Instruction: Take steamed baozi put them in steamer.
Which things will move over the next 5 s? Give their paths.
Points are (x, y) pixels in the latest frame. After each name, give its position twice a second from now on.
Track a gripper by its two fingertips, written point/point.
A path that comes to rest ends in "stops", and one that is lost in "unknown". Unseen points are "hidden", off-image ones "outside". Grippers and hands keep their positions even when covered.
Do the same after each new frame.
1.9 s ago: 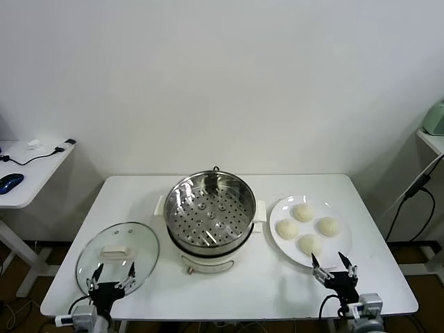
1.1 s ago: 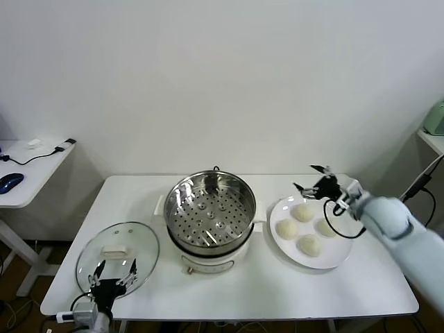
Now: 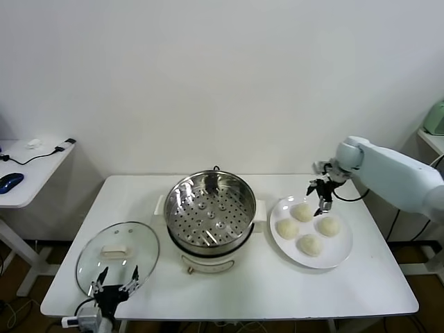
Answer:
white baozi: (303, 212) (303, 212) (301, 211) (294, 189) (254, 185) (220, 190) (212, 195) stops
robot's left gripper: (107, 265)/(136, 263) (108, 268)/(137, 266) (109, 268)/(138, 266) (111, 267)/(140, 265) (113, 263)/(142, 262) (113, 261)/(142, 260) (112, 261)/(142, 259) (112, 261)/(141, 259) (113, 259)/(143, 258) (112, 262)/(142, 260) (113, 264)/(143, 262)
robot's right gripper: (309, 198)/(315, 219) (304, 203)/(308, 223) (302, 204)/(305, 219) (287, 173)/(293, 189) (226, 169)/(244, 183) (208, 193)/(228, 198) (202, 193)/(221, 198) (202, 184)/(227, 191) (267, 162)/(287, 182) (297, 201)/(306, 224) (292, 215)/(297, 238)

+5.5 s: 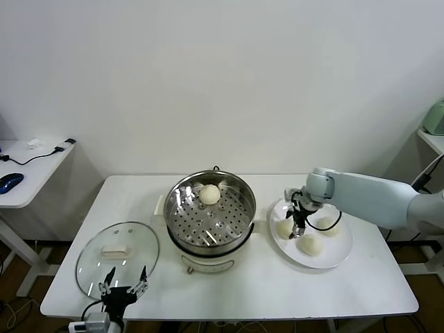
white baozi: (287, 229) (283, 198) (253, 182) (202, 196) (190, 209) (187, 212) stops
robot's left gripper: (114, 265)/(144, 263) (114, 264)/(144, 263) (116, 259)/(146, 258) (116, 257)/(147, 256) (117, 257)/(148, 257) (118, 257)/(148, 256) (117, 254)/(147, 253) (117, 256)/(147, 255) stops
robot's right gripper: (288, 221)/(291, 239) (291, 196)/(295, 213) (238, 167)/(240, 187) (199, 192)/(201, 211) (191, 202)/(192, 221) (193, 194)/(196, 219) (270, 181)/(278, 206) (317, 217)/(326, 242) (315, 231)/(322, 256) (312, 233)/(318, 257) (310, 233)/(315, 250)

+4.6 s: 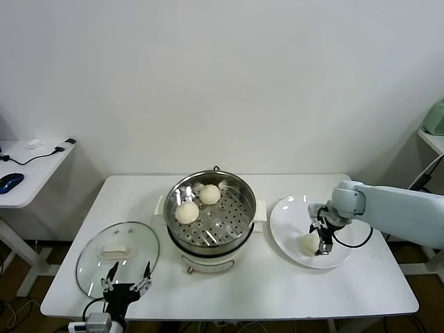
white baozi: (310, 244) (310, 238) (281, 174) (221, 200) (209, 229) (206, 234) stops
white baozi: hidden hidden (328, 226) (328, 226) (328, 226) (328, 226) (328, 226) (328, 226) (328, 226) (328, 226) (325, 214)
robot's right gripper: (311, 234)/(316, 256) (310, 226)/(315, 243) (265, 164)/(276, 180) (210, 205)/(231, 212) (200, 233)/(221, 235) (194, 228)/(222, 232) (252, 175)/(276, 192) (323, 186)/(336, 209) (333, 210)/(342, 232) (328, 216)/(335, 237) (327, 210)/(332, 224)

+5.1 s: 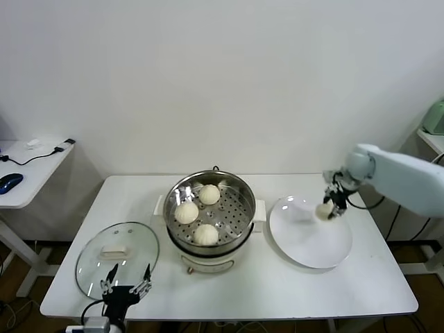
white baozi: (325, 212) (275, 173) (239, 195) (233, 211) (233, 215) stops
robot's left gripper: (117, 262)/(148, 261) (119, 254)/(150, 253) (119, 252)/(150, 251) (119, 253)/(150, 252) (117, 253)/(148, 252) (113, 251)/(145, 249) (113, 244)/(144, 243) (110, 240)/(142, 241) (88, 230)/(120, 236) (97, 242)/(115, 255) (103, 242)/(113, 256)
robot's right gripper: (323, 201)/(327, 216) (269, 166)/(273, 183) (234, 189)/(238, 206) (234, 205)/(238, 221) (228, 199)/(235, 224) (235, 151)/(232, 177) (291, 123)/(273, 141) (325, 167)/(302, 176) (331, 233)/(306, 236) (326, 240)/(301, 242) (327, 238)/(302, 240)

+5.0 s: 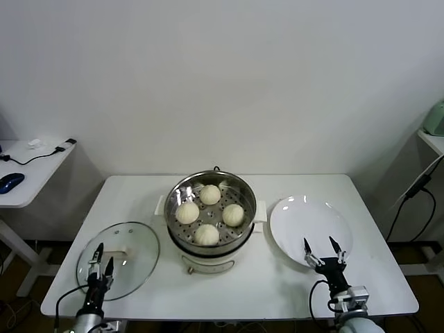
glass lid with white handle: (118, 260) (118, 260) (114, 258) (110, 256) (116, 229) (132, 206) (183, 203) (213, 206) (211, 209) stops
robot's left gripper: (103, 242)/(113, 256) (106, 237)/(114, 249) (110, 241)/(113, 246) (104, 238)/(105, 240) (87, 210)/(88, 212) (118, 183)/(119, 184) (177, 178)/(178, 179) (207, 182)/(207, 183) (206, 185)/(207, 187) (203, 186)/(204, 188) (200, 184)/(205, 197)
robot's right gripper: (327, 238)/(302, 240) (327, 239)/(302, 241) (325, 240)/(299, 242) (327, 237)/(302, 240) (330, 234)/(304, 237) (328, 237)/(303, 241) (332, 238)/(306, 243) (335, 242)/(309, 245) (336, 241)/(309, 244) (336, 240)/(308, 243) (331, 239)/(304, 243)

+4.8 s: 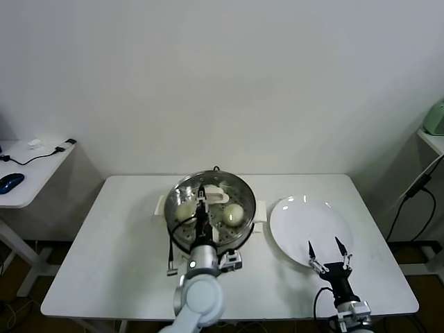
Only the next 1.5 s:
robot's left gripper: (202, 184)/(204, 193) (196, 180)/(210, 199) (124, 190)/(156, 199) (96, 223)/(127, 224)

